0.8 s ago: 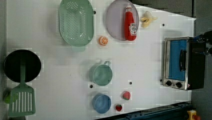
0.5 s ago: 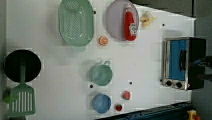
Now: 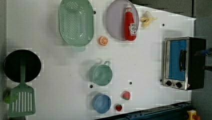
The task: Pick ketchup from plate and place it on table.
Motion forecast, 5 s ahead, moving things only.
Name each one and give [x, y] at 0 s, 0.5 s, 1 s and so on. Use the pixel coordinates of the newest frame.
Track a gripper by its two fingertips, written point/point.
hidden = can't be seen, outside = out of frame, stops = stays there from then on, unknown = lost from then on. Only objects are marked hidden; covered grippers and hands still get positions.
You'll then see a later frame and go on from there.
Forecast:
red ketchup bottle: [130, 24] [130, 24] [130, 24] [130, 24] [130, 24] [130, 23] [130, 21] [140, 20] [170, 19] [185, 36] [170, 53]
black robot gripper: [194, 54]/[203, 68] [161, 46]/[171, 57] [141, 40]/[151, 48] [133, 31]/[143, 36] [126, 29]/[137, 32] [121, 29]/[132, 31] [122, 27]/[132, 29] [133, 25]/[142, 28] [161, 25]/[170, 27] [174, 41]/[184, 44] [161, 58]/[170, 60]

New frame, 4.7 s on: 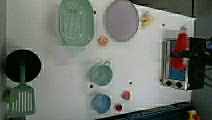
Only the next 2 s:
red ketchup bottle: [180, 50] [162, 56] [145, 63] [138, 63] [138, 63]
black robot gripper: [170, 54]/[180, 57] [153, 60]/[163, 63] [138, 66]/[148, 68] [146, 62]/[155, 67] [174, 54]/[182, 65]

